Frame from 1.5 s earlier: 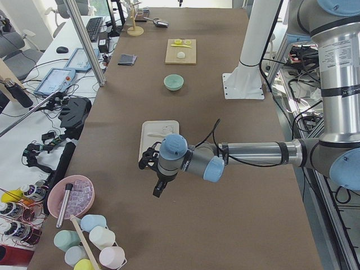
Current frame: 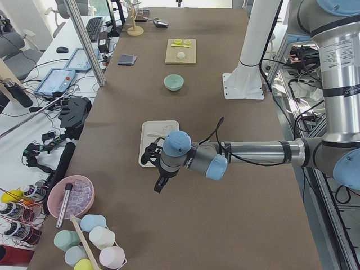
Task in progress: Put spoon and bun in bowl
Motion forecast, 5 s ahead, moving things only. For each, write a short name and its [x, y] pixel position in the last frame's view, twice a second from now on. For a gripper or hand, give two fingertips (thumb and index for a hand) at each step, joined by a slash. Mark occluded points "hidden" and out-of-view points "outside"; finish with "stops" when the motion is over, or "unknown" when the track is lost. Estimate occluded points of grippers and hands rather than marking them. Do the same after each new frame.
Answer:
white spoon: [159, 134] [159, 134] [159, 134] hidden hidden [159, 134] [159, 133] [159, 124] [160, 116] [162, 98] [165, 86]
left gripper: [155, 190]/[159, 192] [154, 188]/[158, 190] [153, 185]/[157, 188] [150, 167]/[153, 169] [148, 150]/[152, 151] [150, 137]/[153, 138] [151, 134]/[155, 135] [152, 125]/[155, 126] [152, 116]/[156, 118] [156, 99]/[159, 100] [159, 86]/[162, 88]
right gripper: [178, 7]/[180, 7] [179, 7]/[181, 7] [179, 8]/[181, 8] [178, 13]/[179, 13] [176, 19]/[178, 19] [175, 27]/[177, 27] [175, 32]/[178, 32] [175, 35]/[178, 35] [175, 38]/[178, 38] [177, 43]/[179, 43] [179, 47]/[181, 47]
hand on the left: outside outside outside outside [23, 43]/[26, 47] [59, 46]/[63, 51] [62, 46]/[68, 48] stops
hand on the right: outside outside outside outside outside [42, 25]/[45, 22] [73, 28]/[77, 25] [73, 28]/[77, 25] [73, 28]/[77, 25] [73, 28]/[77, 25] [77, 27]/[81, 24]

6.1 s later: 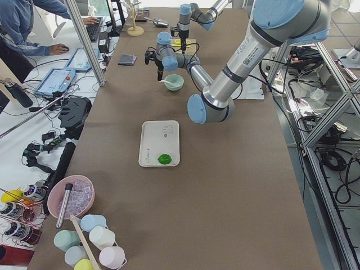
left gripper: [158, 80]/[160, 81] [155, 79]/[157, 79] [150, 86]/[153, 87] [144, 100]/[147, 101] [137, 114]/[141, 115] [134, 128]/[139, 130] [131, 143]/[136, 144] [135, 159]/[140, 160] [144, 176]/[149, 176] [150, 186]/[155, 187] [150, 184]/[155, 185]
right gripper: [182, 55]/[184, 54] [181, 55]/[183, 54] [180, 60]/[182, 59] [179, 69]/[181, 67] [178, 75]/[180, 73] [176, 58]/[178, 57] [174, 42]/[176, 42] [175, 30]/[176, 30] [176, 22]/[177, 22] [177, 16]/[179, 16] [178, 14]/[179, 14]
hand on the right: [93, 23]/[99, 21] [93, 23]/[99, 21] [91, 25]/[97, 22] [88, 27]/[93, 25] [84, 30]/[90, 28] [80, 30]/[85, 27] [75, 30]/[79, 27] stops

